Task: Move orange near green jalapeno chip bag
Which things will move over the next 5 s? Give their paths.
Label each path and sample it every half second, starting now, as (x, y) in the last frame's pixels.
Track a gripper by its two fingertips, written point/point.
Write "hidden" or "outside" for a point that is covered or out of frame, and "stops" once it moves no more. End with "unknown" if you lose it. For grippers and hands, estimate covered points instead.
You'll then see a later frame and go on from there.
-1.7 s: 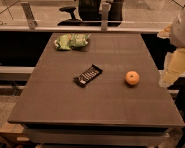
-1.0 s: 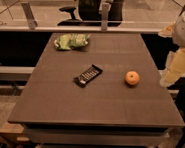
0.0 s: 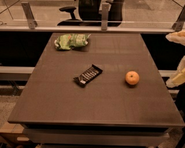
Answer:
robot gripper: (167, 37)/(168, 85) (166, 42)/(165, 87) (162, 48)/(160, 89) (156, 53)/(155, 92) (147, 57)/(149, 94) (140, 59)/(145, 96) (136, 60)/(143, 97) (133, 63)/(140, 96) (129, 70)/(133, 88) (129, 71)/(131, 86) (128, 69)/(130, 83)

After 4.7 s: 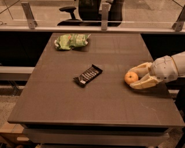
orange: (131, 78) (130, 74) (129, 70) (128, 63) (125, 50) (121, 40) (118, 37) (114, 33) (109, 34) (104, 37) (101, 39)
robot gripper: (128, 72)/(131, 86) (127, 68)/(130, 82) (127, 64)/(128, 78) (125, 57)/(127, 71) (123, 45)/(123, 57) (120, 35)/(119, 46) (116, 33)/(115, 42) (113, 30)/(112, 38) (109, 31)/(107, 39) (105, 34)/(102, 42) (102, 36)/(99, 44)

